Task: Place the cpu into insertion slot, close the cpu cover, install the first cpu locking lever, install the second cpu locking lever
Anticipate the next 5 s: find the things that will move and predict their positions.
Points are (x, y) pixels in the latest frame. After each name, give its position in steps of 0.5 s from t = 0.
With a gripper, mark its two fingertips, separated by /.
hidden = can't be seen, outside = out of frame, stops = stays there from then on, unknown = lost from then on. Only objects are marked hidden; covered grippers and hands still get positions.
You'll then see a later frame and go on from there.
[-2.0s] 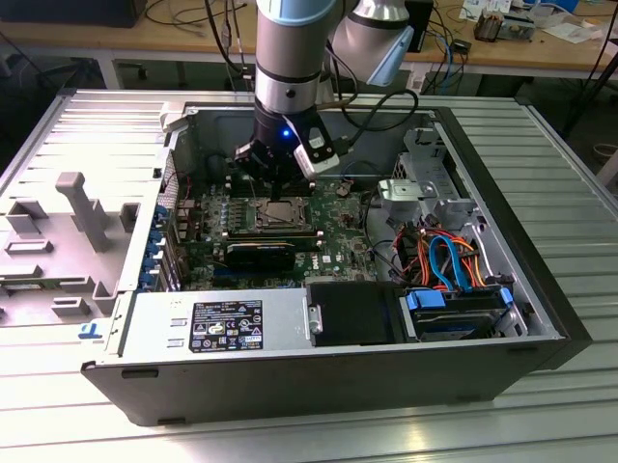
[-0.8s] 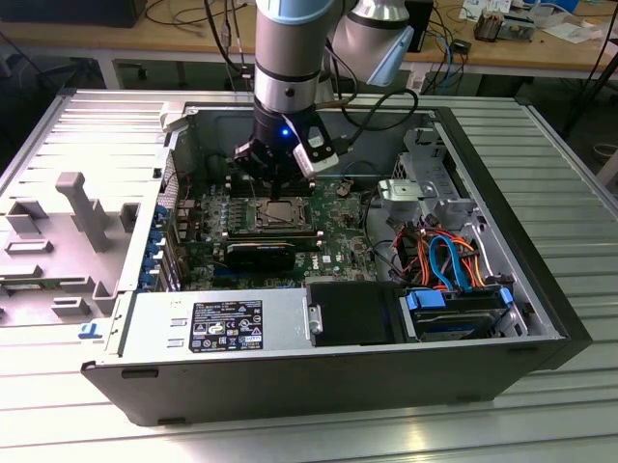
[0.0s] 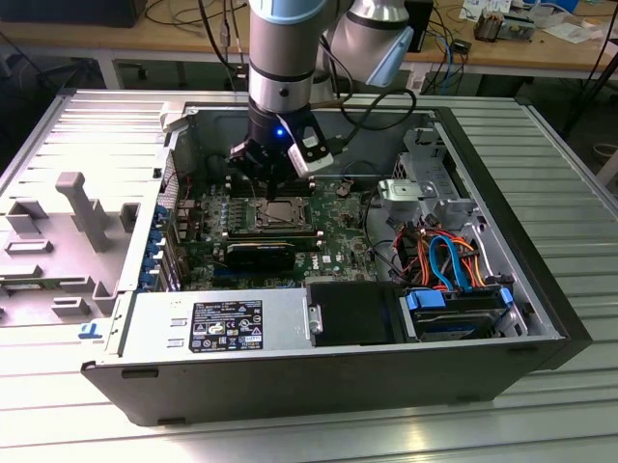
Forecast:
gripper: (271, 196)/(271, 196) (268, 196)/(267, 196) (265, 196)/(265, 196) (263, 196)/(263, 196) (261, 196)/(261, 196) (259, 196)/(259, 196) (258, 196)/(257, 196) (256, 196)/(256, 196) stops

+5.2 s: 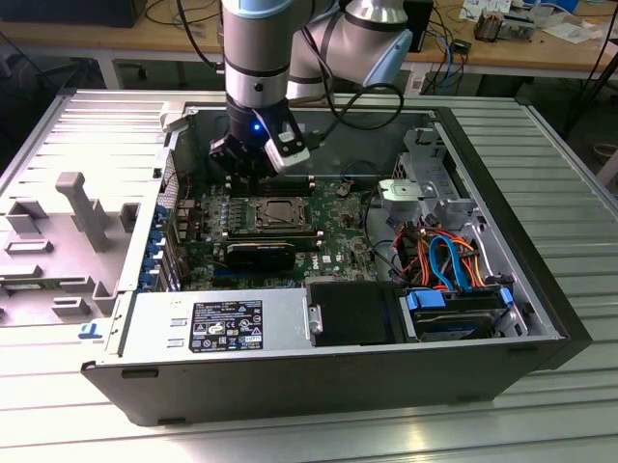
gripper: (254, 192)/(253, 192) (253, 190)/(252, 190) (252, 188)/(251, 188) (251, 187)/(250, 187) (250, 186)/(249, 186) (248, 185)/(247, 185) (247, 184)/(246, 184) (246, 180)/(245, 180) (245, 174)/(245, 174) (243, 172)/(242, 172) (241, 166)/(241, 166)

